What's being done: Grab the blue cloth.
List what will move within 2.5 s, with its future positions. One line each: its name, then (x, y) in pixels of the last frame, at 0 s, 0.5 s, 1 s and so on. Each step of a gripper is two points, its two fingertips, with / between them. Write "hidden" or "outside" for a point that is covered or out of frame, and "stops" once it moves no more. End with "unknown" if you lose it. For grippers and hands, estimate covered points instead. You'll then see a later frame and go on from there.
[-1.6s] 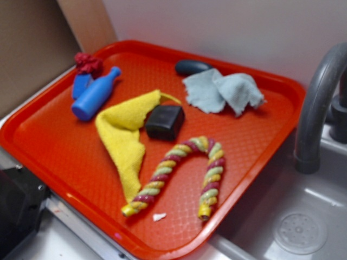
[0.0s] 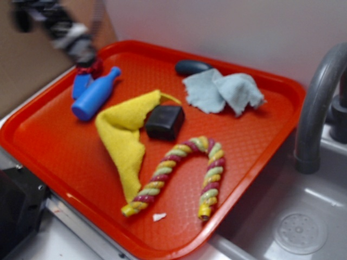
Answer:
light blue cloth: (223, 92) (221, 92) (219, 92) (206, 86) (149, 54) (92, 22)
yellow cloth: (127, 133) (127, 133) (127, 133) (126, 134) (124, 136) (121, 138)
black robot gripper: (83, 66)/(94, 60) (137, 83)/(146, 73) (191, 99)/(199, 86) (234, 113)/(240, 96) outside outside

